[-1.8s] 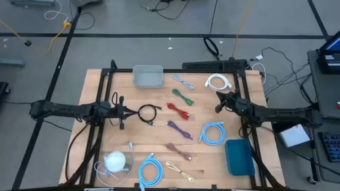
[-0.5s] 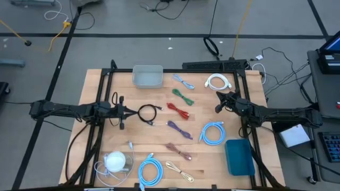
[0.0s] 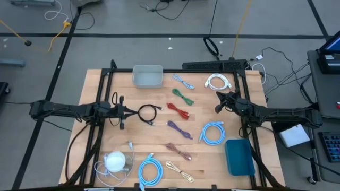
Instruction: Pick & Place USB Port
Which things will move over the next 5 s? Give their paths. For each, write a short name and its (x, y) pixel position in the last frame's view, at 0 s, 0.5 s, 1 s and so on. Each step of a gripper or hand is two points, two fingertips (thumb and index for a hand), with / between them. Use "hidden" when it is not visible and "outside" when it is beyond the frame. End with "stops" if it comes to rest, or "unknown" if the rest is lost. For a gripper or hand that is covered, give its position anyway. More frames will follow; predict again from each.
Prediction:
robot's left gripper: (138, 113)/(138, 113) (138, 113)/(138, 113) (138, 110)/(138, 110) (126, 96)/(126, 97) (121, 86)/(121, 88) (136, 72)/(144, 81) (139, 82)/(144, 88) (140, 81)/(145, 86) (144, 84)/(148, 90) (144, 86)/(148, 92) (145, 87)/(148, 93)
robot's right gripper: (217, 93)/(217, 93) (217, 93)/(217, 93) (217, 93)/(217, 93) (213, 94)/(213, 94) (219, 85)/(219, 85) (214, 88)/(214, 88) (201, 77)/(206, 72) (193, 78)/(199, 71) (190, 86)/(193, 79) (193, 76)/(196, 70) (182, 79)/(185, 73)

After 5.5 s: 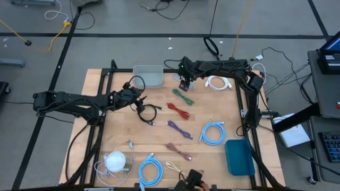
light blue bundled cable: (184, 82) (184, 82) (184, 82) (184, 82) (184, 81) (185, 81) (187, 81) hidden (231, 119) (234, 151) (237, 157)
hand on the right: (197, 188)/(201, 183) (196, 185)/(201, 181) (195, 184)/(200, 179) (194, 183)/(200, 179) (198, 182)/(205, 179) (207, 186)/(211, 181) (205, 189)/(209, 186) outside outside outside outside
robot's right gripper: (182, 82)/(185, 76) (183, 83)/(186, 78) (183, 84)/(186, 79) (183, 82)/(186, 78) (185, 83)/(188, 77) (190, 85)/(193, 81) (192, 85)/(192, 84) (219, 95)/(219, 95) (239, 129)/(239, 129) (243, 153)/(243, 153) (242, 161)/(242, 161)

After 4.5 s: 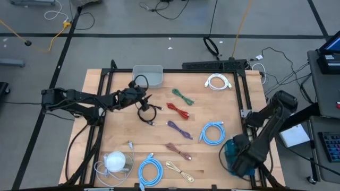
light blue bundled cable: (234, 151) (237, 157) (239, 158) stops
robot's left gripper: (149, 88)/(152, 94) (150, 89)/(153, 95) (150, 89)/(153, 95) (150, 89)/(153, 95) (151, 91)/(154, 97) (154, 98)/(156, 104) (154, 99)/(156, 105) (149, 104)/(151, 111) (140, 102)/(143, 107) (138, 105)/(142, 109) (141, 107)/(145, 112)
robot's right gripper: (243, 153)/(243, 153) (242, 161)/(242, 161) (242, 159)/(246, 158) (226, 139)/(233, 136) (203, 96)/(210, 92) (190, 96)/(194, 91) (209, 90)/(215, 86) (187, 109)/(190, 104) (182, 114)/(185, 108) stops

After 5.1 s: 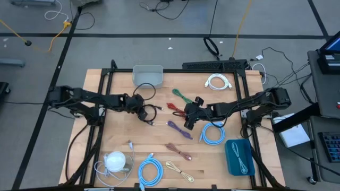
black coiled USB cable: (149, 114) (145, 97) (140, 80) (143, 74) (149, 73) (151, 72) (151, 73) (152, 76) stops
robot's left gripper: (141, 108)/(145, 111) (142, 102)/(142, 103) (140, 69)/(140, 70) (137, 56)/(137, 56) (149, 62)/(149, 63) (150, 62)/(150, 63) (149, 63)/(149, 65) (152, 66)/(152, 67) (150, 61)/(150, 66) (168, 78)/(168, 83) (157, 120)/(156, 123)

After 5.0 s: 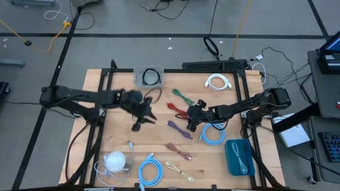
green bundled cable: (183, 97) (183, 97) (183, 97) (183, 97) (183, 97) (183, 97) (188, 99) (204, 104) (226, 138) (237, 154) (237, 156)
robot's right gripper: (185, 117)/(188, 111) (182, 129)/(183, 122) (183, 114)/(185, 108) (185, 99)/(189, 94) (184, 99)/(187, 94) (184, 101)/(187, 97) (187, 100)/(187, 99) (205, 106)/(206, 105) (228, 139)/(228, 139) (246, 157)/(247, 157) (246, 154)/(247, 154)

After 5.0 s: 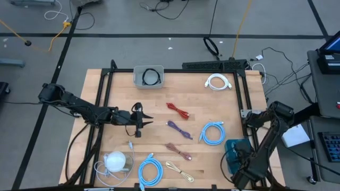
robot's right gripper: (246, 154)/(246, 154) (241, 154)/(247, 153) (208, 123)/(212, 119) (208, 86)/(212, 83) (199, 64)/(202, 61) (216, 72)/(220, 70) (217, 78)/(221, 76) (227, 80)/(230, 78) (223, 80)/(230, 78) (221, 81)/(229, 79) (222, 85)/(229, 84)

